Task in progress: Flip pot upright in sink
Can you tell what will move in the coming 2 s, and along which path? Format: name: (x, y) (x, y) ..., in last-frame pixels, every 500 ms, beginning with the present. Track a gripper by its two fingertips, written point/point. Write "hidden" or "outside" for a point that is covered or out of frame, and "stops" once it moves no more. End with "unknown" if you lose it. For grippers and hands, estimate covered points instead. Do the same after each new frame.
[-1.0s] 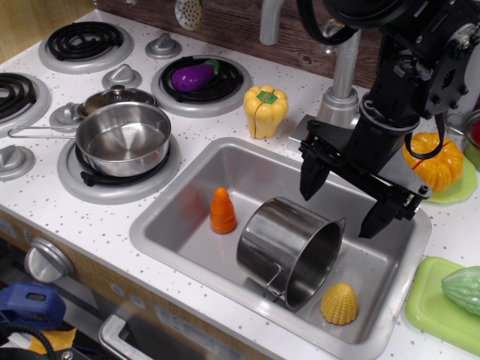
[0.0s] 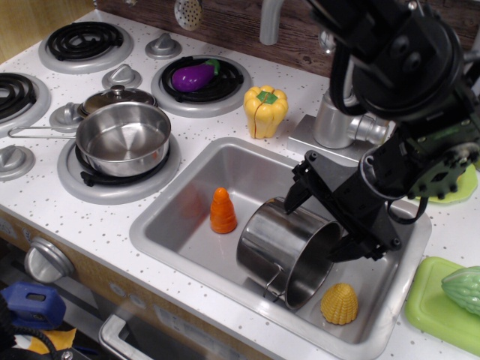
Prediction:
steel pot with two handles: (289, 253) (288, 254) (286, 255) (298, 258) (288, 254)
black robot gripper: (286, 211)/(331, 259) (270, 214)/(306, 261) (264, 214)/(295, 259) (260, 224)/(277, 246) (245, 230)/(251, 239)

